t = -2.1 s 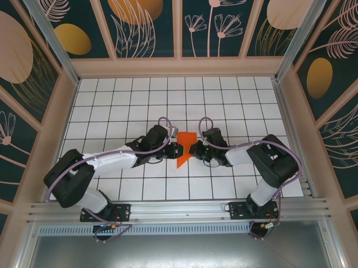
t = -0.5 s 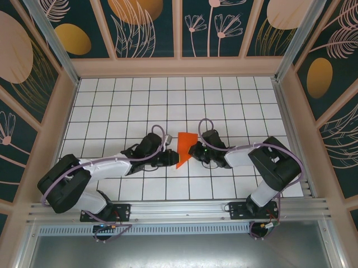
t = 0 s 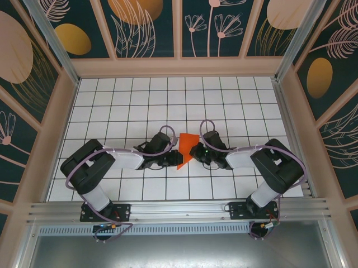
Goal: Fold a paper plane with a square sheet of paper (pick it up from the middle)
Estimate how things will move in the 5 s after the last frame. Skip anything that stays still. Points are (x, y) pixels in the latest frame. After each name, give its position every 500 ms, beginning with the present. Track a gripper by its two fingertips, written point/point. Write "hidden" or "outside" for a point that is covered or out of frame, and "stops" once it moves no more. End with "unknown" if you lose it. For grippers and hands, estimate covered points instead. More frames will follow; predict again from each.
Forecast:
robot's left gripper: (181, 160)/(183, 160) (180, 162)/(181, 162) (180, 162)/(180, 162) (180, 162)/(180, 162) (180, 162)/(180, 162) (180, 162)/(180, 162) (180, 162)/(180, 162) (180, 162)/(180, 162) (180, 162)/(180, 162) (180, 162)/(180, 162) (173, 159)/(175, 159)
robot's right gripper: (191, 153)/(191, 153) (188, 149)/(189, 150) (185, 158)/(186, 158) (194, 150)/(195, 151) (201, 146)/(201, 147) (186, 156)/(187, 157) (183, 160)/(184, 160) (187, 157)/(187, 158) (200, 148)/(201, 149) (191, 150)/(191, 151) (190, 153)/(190, 154)

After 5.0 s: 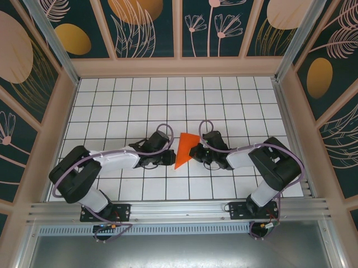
orange folded paper: (187, 149) (187, 149) (186, 149) (185, 150) (181, 153) (181, 154) stops
robot's left gripper: (173, 159)/(174, 159) (186, 158)/(187, 158) (183, 165)/(184, 165) (170, 170)/(172, 170) (173, 158)/(175, 158) (174, 159)/(176, 158) (174, 158)/(175, 158) (172, 157)/(175, 157) (172, 158)/(180, 160) (170, 164)/(180, 169) (169, 165)/(177, 168)
robot's right gripper: (190, 153)/(190, 154) (190, 153)/(190, 154) (189, 153)/(189, 154) (188, 154)/(188, 154) (184, 155)/(186, 156) (194, 154)/(198, 157) (185, 150)/(189, 153) (183, 145)/(183, 145) (183, 148)/(184, 149) (183, 146)/(185, 148) (182, 144)/(184, 146)

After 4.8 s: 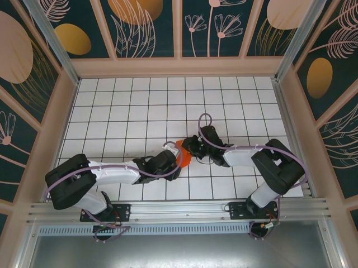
orange folded paper: (181, 156) (181, 156) (181, 158) (188, 158) (191, 159) stops
robot's left gripper: (168, 165)/(177, 169) (170, 165)/(175, 168) (171, 166)/(174, 168) (177, 168)/(179, 169) (182, 167)/(184, 168) (184, 168)/(185, 168) (184, 168)/(186, 168) (182, 169)/(185, 169) (183, 170)/(183, 170) stops
robot's right gripper: (182, 144)/(184, 146) (182, 145)/(184, 147) (183, 145)/(185, 147) (190, 140)/(196, 144) (190, 152)/(191, 154) (188, 154)/(190, 155) stops

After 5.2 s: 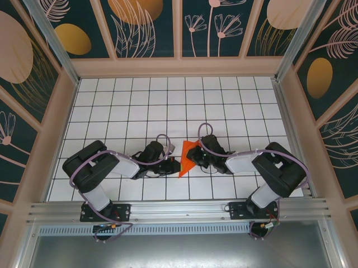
robot's left gripper: (182, 169)/(182, 169) (182, 169)/(182, 169) (182, 169)/(182, 169) (182, 169)/(182, 169) (180, 170)/(181, 170) (180, 171)/(180, 171) (179, 172)/(180, 172) (177, 171)/(179, 171) (177, 173)/(178, 173) (177, 174)/(177, 174) (171, 173)/(173, 173)
robot's right gripper: (188, 155)/(189, 156) (185, 154)/(187, 155) (185, 153)/(187, 154) (185, 154)/(187, 155) (183, 153)/(185, 154) stops

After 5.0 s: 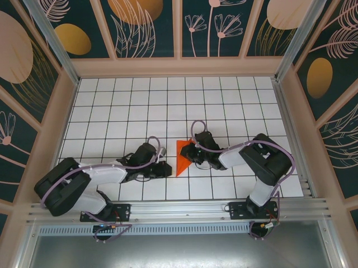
robot's left gripper: (171, 173)/(173, 173) (179, 162)/(182, 162) (182, 164)/(185, 164) (179, 168)/(181, 168) (178, 173)/(179, 173) (178, 159)/(181, 159) (180, 162)/(182, 161) (179, 164)/(179, 164) stops

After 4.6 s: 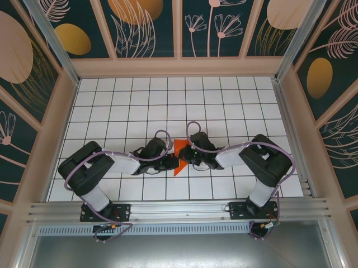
robot's left gripper: (178, 164)/(178, 164) (178, 165)/(178, 165) (178, 165)/(178, 165) (176, 165)/(177, 165) (176, 165)/(177, 165) (172, 167)/(172, 167) (175, 159)/(177, 159) (177, 165)/(178, 165) (175, 168)/(176, 167) (174, 170)/(175, 169) (172, 172)/(173, 172)
robot's right gripper: (180, 155)/(180, 155) (183, 146)/(184, 147) (189, 137)/(190, 137) (191, 128)/(191, 128) (178, 149)/(178, 150) (178, 153)/(178, 153) stops

